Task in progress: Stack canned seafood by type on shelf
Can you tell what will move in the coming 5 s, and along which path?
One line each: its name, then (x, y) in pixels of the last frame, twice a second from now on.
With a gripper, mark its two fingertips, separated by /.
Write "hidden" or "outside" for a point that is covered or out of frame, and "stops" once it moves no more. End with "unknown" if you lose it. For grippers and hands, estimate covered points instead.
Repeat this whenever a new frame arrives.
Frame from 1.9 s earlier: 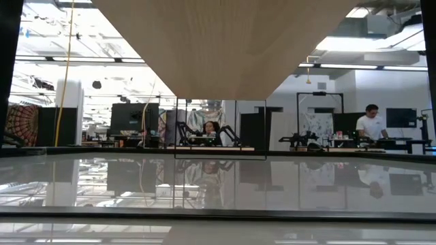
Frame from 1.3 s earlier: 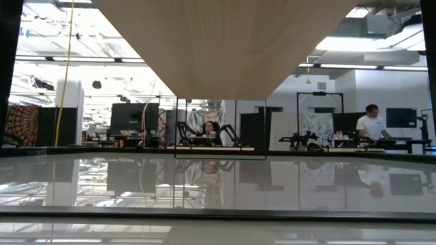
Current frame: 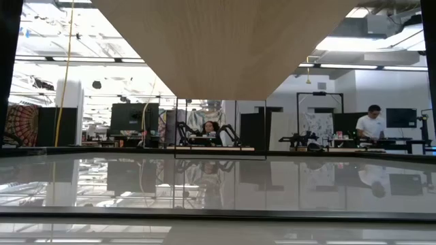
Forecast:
left gripper: outside outside outside outside (113, 0)/(131, 14) (104, 2)/(125, 27) (88, 5)/(114, 31) (72, 9)/(101, 32) (56, 14)/(89, 32) (91, 44)/(114, 67) (91, 44)/(114, 67)
right gripper: outside outside outside outside (362, 0)/(357, 12) (374, 13)/(368, 29) (378, 28)/(372, 45) (378, 42)/(373, 60) (379, 57)/(375, 76) (381, 63)/(375, 75) (381, 63)/(375, 75)

